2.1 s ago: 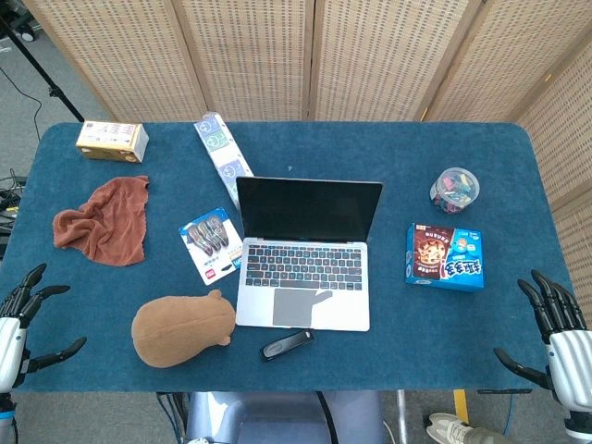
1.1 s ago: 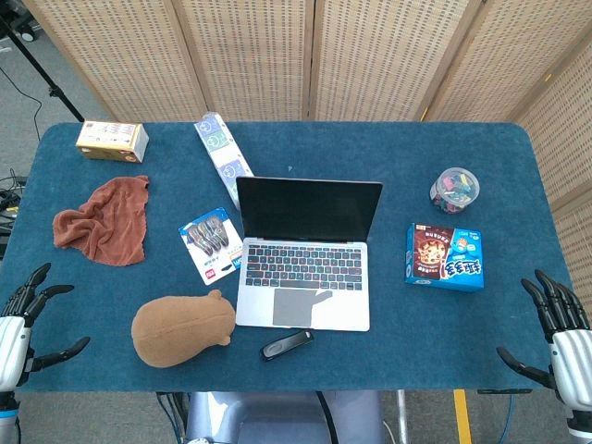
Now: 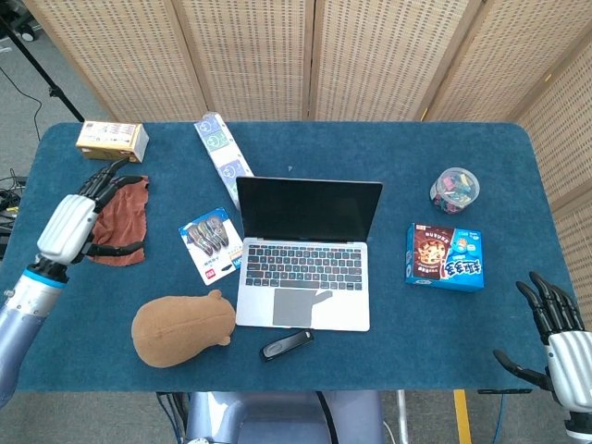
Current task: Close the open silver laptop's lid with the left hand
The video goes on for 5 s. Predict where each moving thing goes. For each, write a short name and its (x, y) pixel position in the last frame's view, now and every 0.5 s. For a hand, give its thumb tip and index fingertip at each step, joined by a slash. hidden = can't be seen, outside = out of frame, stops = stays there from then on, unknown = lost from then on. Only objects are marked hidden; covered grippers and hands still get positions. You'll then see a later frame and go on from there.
silver laptop: (306, 253) (306, 253) (306, 253) (306, 253) (306, 253) (306, 253) (306, 253) (306, 253) (306, 259) (307, 270) (306, 282)
left robot hand: (144, 244)/(143, 179) (183, 218)/(190, 154) (231, 216)/(245, 154) (262, 230)/(285, 171) (268, 231)/(297, 177) (276, 224)/(304, 172) (283, 226)/(310, 176) (289, 237)/(316, 190) (291, 252)/(317, 207) (293, 273)/(319, 226) (295, 300)/(325, 253)
right robot hand: (494, 352)/(516, 282) (494, 353)/(516, 284) (499, 360)/(522, 290) (506, 365)/(531, 296) (510, 369)/(537, 299) (512, 370)/(540, 301) (507, 369)/(532, 300) (507, 370)/(531, 300) (506, 372)/(530, 303) (504, 375)/(525, 306) (502, 385)/(522, 314)

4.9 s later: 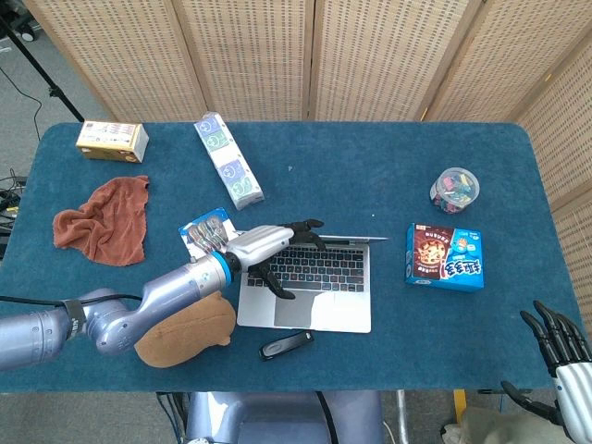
left robot hand: (295, 297)/(326, 250) (293, 312)/(324, 267) (297, 331)/(329, 287) (297, 350)/(330, 307) (292, 366)/(326, 325) (288, 377)/(321, 337) (284, 385)/(316, 346) (278, 388)/(311, 351) (282, 387)/(314, 349) (294, 353)/(330, 309) (236, 283)/(249, 227)
right robot hand: (501, 382)/(521, 312) (506, 396)/(525, 325) (511, 406)/(534, 335) (513, 410)/(539, 340) (514, 412)/(541, 343) (512, 413)/(539, 343) (511, 413)/(537, 342) (509, 413)/(534, 342) (507, 413)/(530, 342) (508, 412)/(532, 341) (514, 407)/(544, 337)

